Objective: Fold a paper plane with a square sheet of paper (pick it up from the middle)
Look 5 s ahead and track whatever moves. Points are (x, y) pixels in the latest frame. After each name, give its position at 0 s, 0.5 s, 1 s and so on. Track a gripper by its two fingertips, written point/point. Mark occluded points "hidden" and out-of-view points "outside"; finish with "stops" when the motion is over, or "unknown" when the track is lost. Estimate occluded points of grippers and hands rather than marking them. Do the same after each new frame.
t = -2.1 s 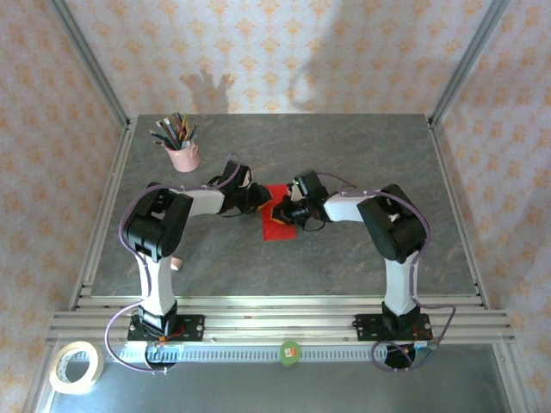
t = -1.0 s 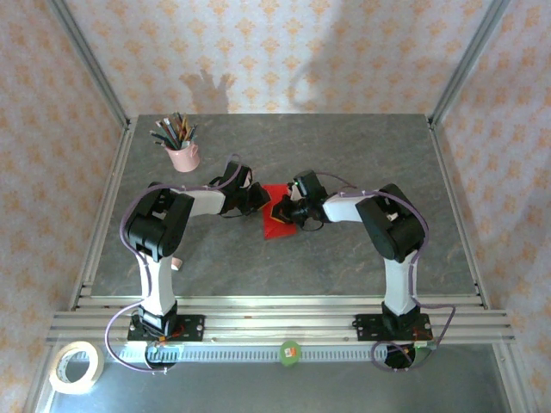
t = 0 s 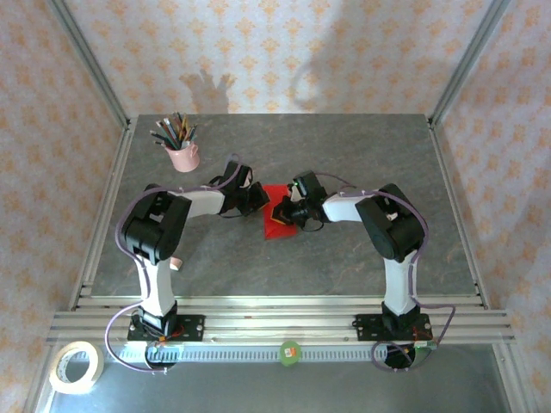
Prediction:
red folded paper: (278, 211) (278, 210) (279, 209) (279, 209) (279, 209) (279, 208) (279, 207) (279, 207) (280, 205) stops
robot's left gripper: (267, 202)/(268, 201) (262, 202)/(263, 201) (261, 201)/(262, 201) (268, 213)/(269, 213) (266, 214)/(267, 213) (266, 214)/(266, 213) (266, 213)/(266, 213) (266, 213)/(266, 213) (267, 212)/(268, 211) (270, 207)/(271, 207) (271, 207)/(271, 207)
robot's right gripper: (272, 218)/(272, 218) (267, 214)/(273, 217) (271, 216)/(273, 217) (274, 217)/(274, 217) (273, 217)/(273, 217) (277, 214)/(277, 214) (298, 208)/(298, 208) (281, 203)/(281, 203) (296, 203)/(296, 203) (291, 200)/(291, 200) (282, 210)/(282, 210)

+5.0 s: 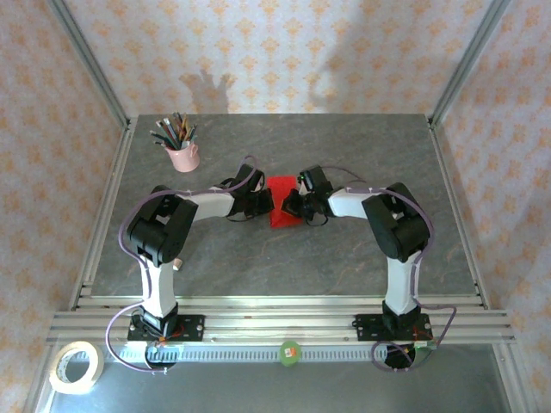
robot's left gripper: (271, 207)/(271, 207) (271, 207)/(271, 207) (271, 207)/(271, 207) (271, 207)/(271, 207) (274, 205)/(274, 205) (277, 216)/(278, 216) (276, 220)/(276, 220) (275, 222)/(275, 222) (270, 225)/(270, 225) (258, 228)/(258, 228) (276, 226)/(276, 226)

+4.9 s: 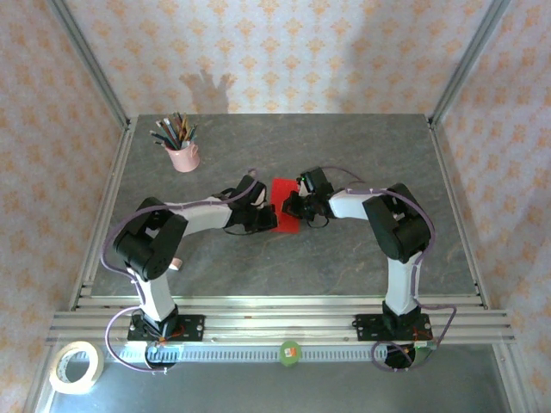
robot's left gripper: (275, 225)/(276, 225) (277, 223)/(277, 223) (274, 224)/(274, 224) (266, 225)/(266, 225) (257, 228)/(257, 228) (275, 224)/(276, 224) stops

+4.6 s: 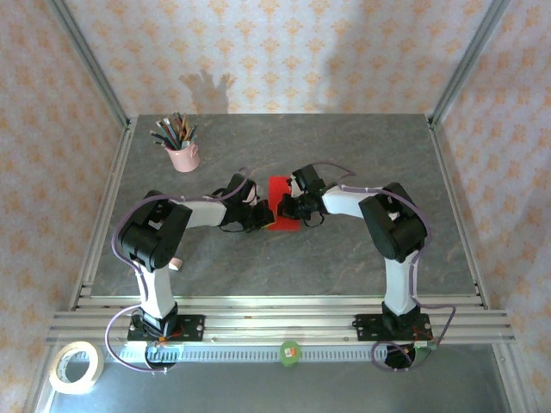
red folded paper: (283, 203) (286, 201) (288, 200) (288, 200) (287, 200) (286, 199) (286, 199) (285, 198) (285, 199) (282, 189) (278, 179)
robot's left gripper: (274, 221)/(274, 221) (272, 222)/(272, 222) (275, 215)/(275, 215) (280, 202)/(283, 200) (277, 204)/(279, 203) (276, 204)/(277, 203) (277, 204)/(278, 203) (277, 204)/(278, 204) (277, 204)/(278, 204) (275, 203)/(276, 202) (254, 183)/(262, 175)
robot's right gripper: (279, 215)/(279, 215) (291, 204)/(291, 204) (309, 192)/(311, 193) (300, 202)/(306, 208) (295, 199)/(301, 206) (293, 203)/(297, 208) (291, 202)/(295, 206) (289, 201)/(293, 205) (287, 200)/(289, 203) (288, 204)/(288, 204) (284, 181)/(284, 181)

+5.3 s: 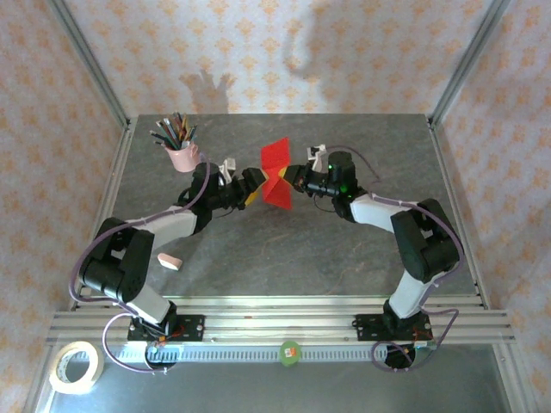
red folded paper: (275, 173) (274, 172) (273, 171) (268, 172) (239, 163) (247, 178) (267, 200) stops
robot's left gripper: (258, 192)/(267, 178) (268, 186)/(274, 177) (269, 185)/(272, 181) (266, 184)/(266, 183) (240, 174)/(241, 174) (248, 187)/(249, 188) (274, 210)/(284, 211) (252, 191)/(268, 183) (236, 206)/(257, 191) (240, 215)/(256, 204) (249, 226)/(258, 221)
robot's right gripper: (280, 174)/(280, 174) (277, 176)/(277, 176) (279, 175)/(279, 176) (289, 170)/(292, 174) (307, 173)/(312, 177) (317, 176)/(322, 181) (320, 183)/(325, 188) (293, 188)/(298, 192) (275, 203)/(278, 204) (277, 208)/(280, 209) (278, 208)/(280, 209)

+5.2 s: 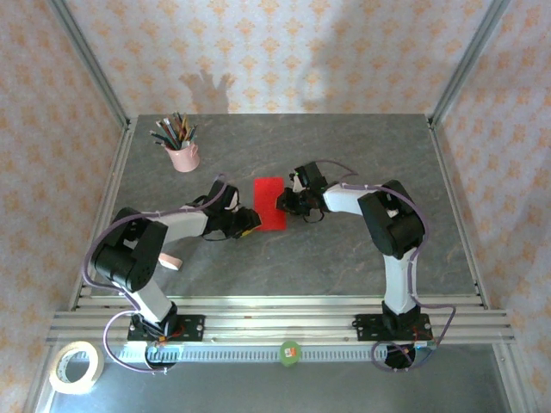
robot's left gripper: (251, 229)/(259, 224) (255, 226)/(262, 222) (260, 218)/(265, 213) (260, 212)/(263, 208) (258, 210)/(260, 208) (259, 209)/(259, 208) stops
robot's right gripper: (278, 208)/(280, 209) (278, 208)/(280, 209) (278, 208)/(280, 209) (278, 208)/(280, 209) (278, 208)/(280, 209) (279, 205)/(285, 207) (285, 199)/(295, 196) (268, 216)/(280, 206) (265, 229)/(276, 216) (264, 227)/(274, 214) (264, 229)/(272, 218)

